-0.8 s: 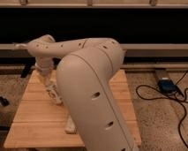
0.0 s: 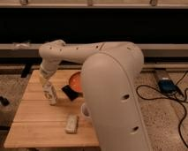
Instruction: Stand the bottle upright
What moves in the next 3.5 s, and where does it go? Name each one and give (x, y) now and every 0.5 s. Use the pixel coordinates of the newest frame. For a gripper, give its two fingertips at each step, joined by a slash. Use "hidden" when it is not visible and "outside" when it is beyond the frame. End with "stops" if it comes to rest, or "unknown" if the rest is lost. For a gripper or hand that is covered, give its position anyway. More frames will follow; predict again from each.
robot's right gripper: (44, 83)/(44, 82) (45, 83)/(46, 82) (44, 83)/(45, 82) (44, 83)/(45, 82) (40, 89)/(47, 79) (38, 93)/(49, 76) (39, 93)/(50, 76) (42, 90)/(52, 74)

